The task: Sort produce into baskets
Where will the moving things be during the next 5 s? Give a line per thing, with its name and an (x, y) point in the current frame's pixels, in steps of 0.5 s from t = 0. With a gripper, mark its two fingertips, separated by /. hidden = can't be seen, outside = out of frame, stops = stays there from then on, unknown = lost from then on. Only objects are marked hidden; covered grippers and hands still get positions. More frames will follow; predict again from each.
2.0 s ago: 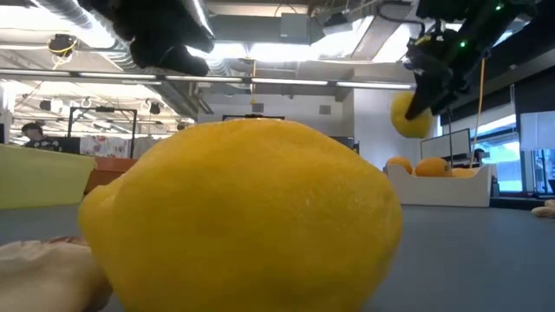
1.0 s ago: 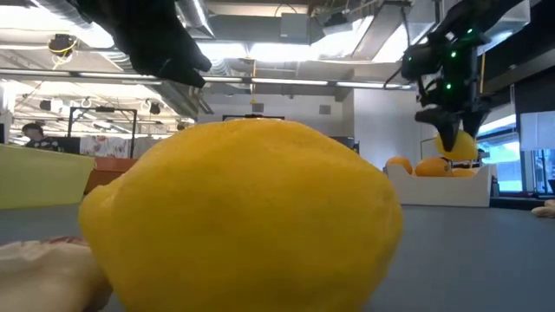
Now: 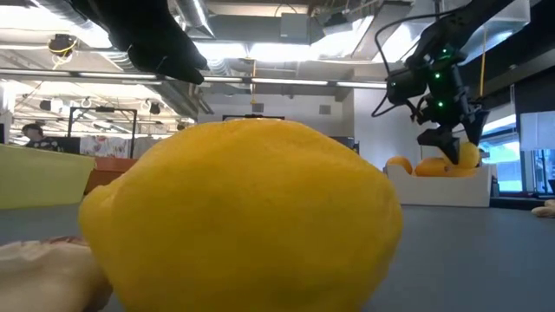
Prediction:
robot's left gripper: (203, 81)/(205, 65) (203, 81)/(205, 66) (202, 78)/(202, 62) (202, 91)/(202, 79) (201, 92)/(201, 80) (201, 92)/(201, 80) (202, 92)/(201, 80) (204, 92)/(205, 81) stops
robot's right gripper: (455, 163)/(476, 146) (450, 139)/(467, 127) (409, 104)/(420, 108) (467, 68)/(462, 89) outside outside outside outside outside outside outside

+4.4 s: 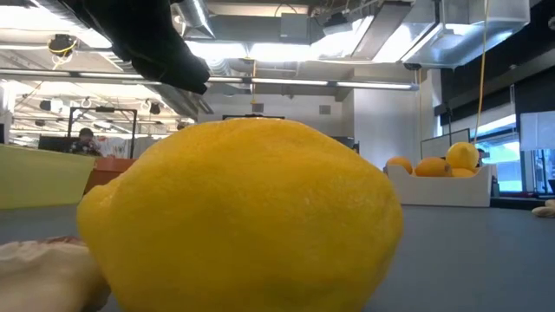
large orange: hidden hidden hidden hidden (500, 110) (480, 111) (460, 122) (466, 145) (470, 156) stops
robot's left gripper: (206, 91)/(208, 79) (206, 90)/(208, 79) (207, 89)/(210, 76) (211, 83)/(213, 67) stops
robot's right gripper: outside outside outside outside (528, 103)/(532, 103) (470, 103)/(482, 96) (443, 111)/(454, 103) (453, 142)/(464, 133) (454, 158)/(466, 144) (449, 150)/(461, 136) (443, 124)/(457, 120)

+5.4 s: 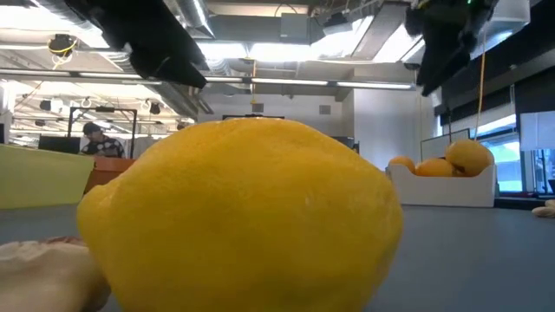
yellow lemon with green stem: (244, 222) (244, 222) (244, 222) (244, 222) (244, 222) (244, 222) (244, 220) (301, 214) (371, 206) (357, 208) (355, 209)
robot's left gripper: (206, 84)/(202, 60) (200, 82)/(190, 54) (198, 83)/(187, 52) (219, 43)/outside (269, 13)/outside (272, 157)/(158, 51) (278, 229)/(150, 101) (254, 223)/(208, 181) (226, 210)/(223, 207) (232, 213)/(231, 212) (257, 218)/(256, 218)
robot's right gripper: (417, 86)/(424, 96) (409, 39)/(395, 68) (398, 31)/(371, 72) (385, 49)/(366, 88) outside/(400, 62) outside/(409, 58) outside/(405, 60) outside/(403, 60) outside/(415, 44) (428, 93)/(375, 135) (364, 150)/(321, 171)

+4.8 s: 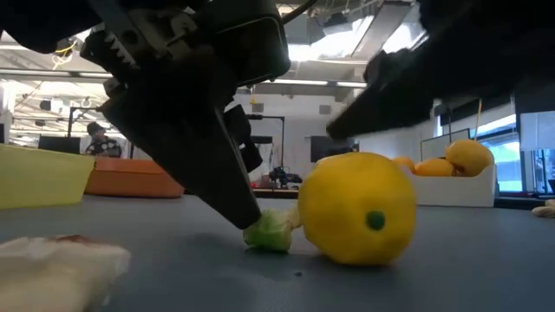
yellow lemon with green stem: (357, 209) (352, 209) (356, 209) (418, 189) (438, 139) (423, 110) (421, 117) (422, 142) (424, 154) stops
robot's left gripper: (247, 218)/(246, 217) (261, 218)/(261, 217) (263, 218)/(262, 218) (234, 194)/(234, 194) (233, 126)/(233, 125) (279, 155)/(278, 155) (264, 171)/(263, 171) (246, 193)/(246, 193) (243, 196)/(243, 196) (242, 196)/(242, 196) (235, 171)/(235, 171)
robot's right gripper: (379, 104)/(334, 138) (370, 180)/(321, 208) (380, 225)/(353, 233) (423, 168)/(395, 182) (434, 111)/(420, 119) (405, 98)/(406, 98) (408, 113)/(415, 109) (409, 139)/(417, 135) (411, 155)/(422, 148) (400, 137)/(413, 130) (410, 101)/(414, 103)

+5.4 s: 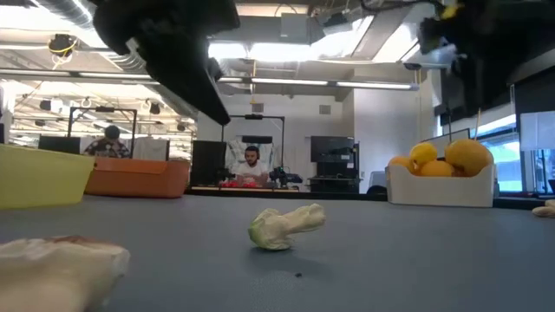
small brown mushroom: hidden hidden hidden hidden hidden hidden (514, 185) (387, 94) (341, 49) (329, 42) (326, 43)
robot's left gripper: (226, 121)/(226, 121) (215, 115)/(215, 114) (216, 115)/(216, 115) (222, 110)/(222, 110) (223, 109)/(222, 109) (229, 103)/(229, 102) (245, 110)/(241, 103) (285, 109)/(283, 105) (316, 76)/(315, 74) (323, 63)/(321, 60) (323, 59)/(321, 58)
robot's right gripper: (482, 109)/(470, 118) outside/(546, 177) outside outside outside outside (514, 181)/(514, 181) (378, 94)/(378, 95) (346, 27)/(346, 27) (328, 38)/(328, 39) (329, 41)/(328, 42)

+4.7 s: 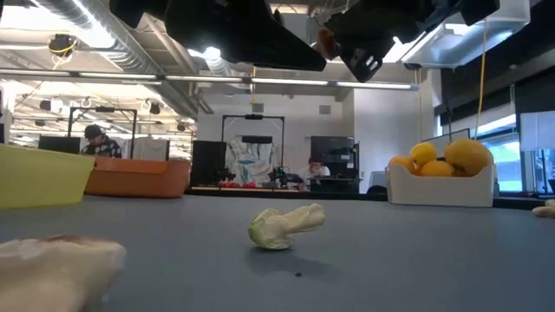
small brown mushroom: (325, 43) (325, 42) (302, 50) (219, 94) (175, 126) (162, 135) (151, 144) hidden hidden hidden hidden
robot's left gripper: (323, 62)/(321, 60) (322, 58)/(321, 57) (298, 65)/(298, 65) (203, 102)/(202, 101) (165, 128)/(165, 128) (145, 131)/(145, 132) (139, 149)/(140, 149) (141, 158)/(145, 161) (165, 134)/(171, 134) (230, 101)/(228, 87) (272, 143)/(262, 124)
robot's right gripper: (328, 39)/(328, 40) (329, 41)/(329, 41) (387, 27)/(369, 59) (422, 160)/(414, 166) (427, 195)/(422, 194) (397, 179)/(398, 174) (387, 183)/(392, 177) (401, 194)/(402, 189) (435, 173)/(424, 177) (402, 141)/(394, 150) (396, 159)/(393, 166)

